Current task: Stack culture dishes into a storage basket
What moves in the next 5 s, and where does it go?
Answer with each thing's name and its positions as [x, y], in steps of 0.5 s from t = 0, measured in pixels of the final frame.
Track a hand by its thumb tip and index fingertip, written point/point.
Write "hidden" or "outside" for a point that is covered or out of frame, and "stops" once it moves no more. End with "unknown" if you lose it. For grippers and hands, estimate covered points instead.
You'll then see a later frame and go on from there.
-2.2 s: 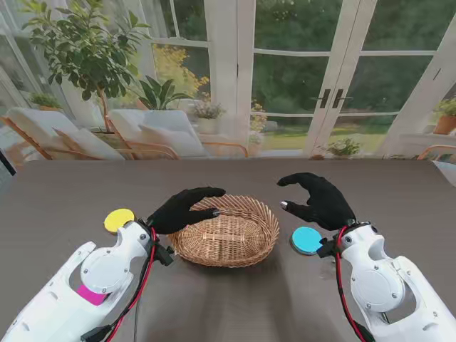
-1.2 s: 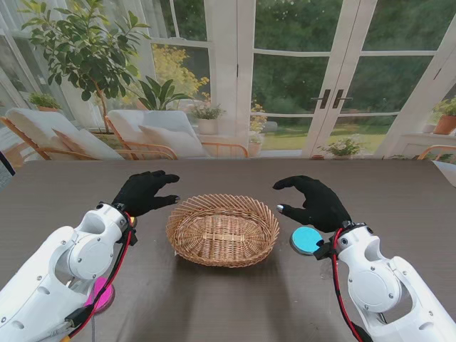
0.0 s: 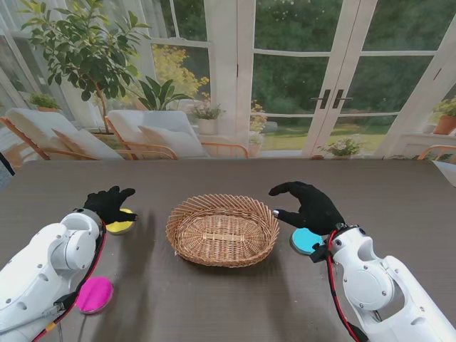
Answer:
yellow culture dish: [119, 221] [119, 221] [119, 221] [119, 222] [119, 224] [119, 227] [119, 230] [118, 233] [118, 235] [123, 234] [129, 228]
left robot hand: [138, 217]/[135, 191] [137, 225]/[134, 199] [136, 228]/[135, 201] [136, 230]/[135, 204] [136, 232]/[133, 207] [134, 233]/[131, 210] [131, 233]/[128, 214] [128, 234]/[126, 218] [127, 236]/[125, 219] [127, 232]/[126, 218] [127, 223]/[129, 212]
right robot hand: [274, 212]/[269, 194] [272, 214]/[267, 196] [272, 214]/[267, 197] [272, 215]/[267, 198] [272, 217]/[267, 199] [271, 217]/[266, 200] stops

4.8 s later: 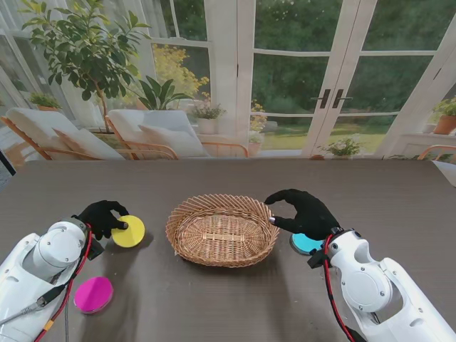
yellow culture dish: [128, 231] [133, 225] [147, 235] [174, 265] [195, 295] [212, 319] [211, 315] [211, 310] stops
left robot hand: [127, 226]/[128, 215] [129, 220]/[132, 209] [143, 229]/[146, 217] [169, 258]/[174, 245] [191, 288]/[197, 274] [209, 310]/[214, 297] [207, 307]/[212, 294] [207, 302]/[209, 290] [207, 300]/[208, 289] [209, 296]/[210, 286] [206, 288]/[204, 275]

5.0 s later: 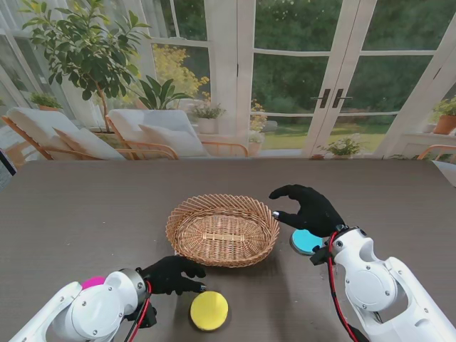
left robot hand: [206, 288]/[204, 275] [189, 273]/[191, 251] [168, 274]/[170, 246] [142, 284]/[142, 253] [113, 295]/[110, 263] [102, 304]/[98, 271] [105, 309]/[102, 272] [106, 311]/[104, 274] [107, 313]/[106, 275] [109, 310]/[108, 271] [111, 310]/[110, 272]

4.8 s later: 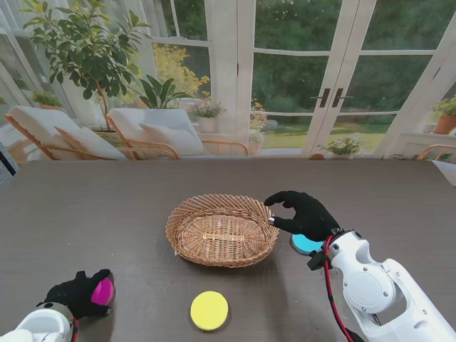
magenta culture dish: [95, 293] [96, 291] [98, 290] [100, 287] [99, 292] [128, 284] [156, 286] [179, 291] [197, 295] [207, 299] [209, 301]
left robot hand: [110, 311]/[110, 272] [112, 308]/[111, 271] [113, 306]/[112, 271] [116, 302]/[114, 269] [113, 309]/[114, 274] [139, 302]/[145, 265] [165, 306]/[175, 269] [186, 312]/[200, 275] [203, 316]/[219, 279] [212, 321]/[228, 284] [214, 323]/[231, 288]

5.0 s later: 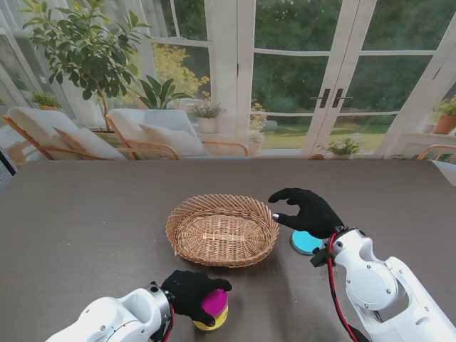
left robot hand: [214, 323]/[231, 288] [213, 325]/[231, 290] [213, 328]/[231, 294] [212, 328]/[230, 295] [213, 328]/[230, 294] [214, 327]/[229, 293] [214, 325]/[227, 291] [212, 317]/[226, 284] [212, 285]/[223, 254] [208, 239]/[212, 209] [202, 214]/[203, 183]

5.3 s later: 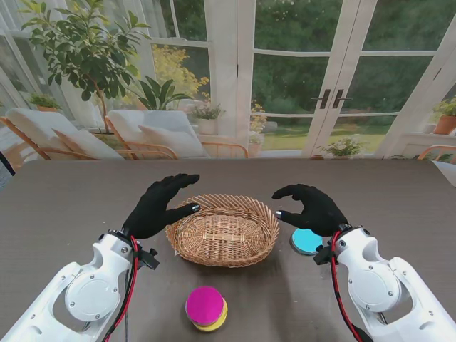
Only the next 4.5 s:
blue culture dish: [306, 241] [306, 241] [306, 241] [306, 241] [306, 241] [306, 241] [304, 240] [301, 232] [272, 243] [242, 256]
left robot hand: [199, 207]/[199, 176] [189, 204]/[187, 174] [183, 204]/[181, 175] [181, 204]/[179, 175] [180, 204]/[177, 175] [178, 204]/[174, 175] stops
right robot hand: [276, 214]/[272, 197] [288, 225]/[287, 198] [291, 244]/[293, 209] [291, 251]/[295, 217] [292, 255]/[297, 222] [293, 256]/[297, 225] [293, 254]/[296, 224] [292, 248]/[292, 217] [267, 261]/[258, 228] [240, 277]/[224, 241]

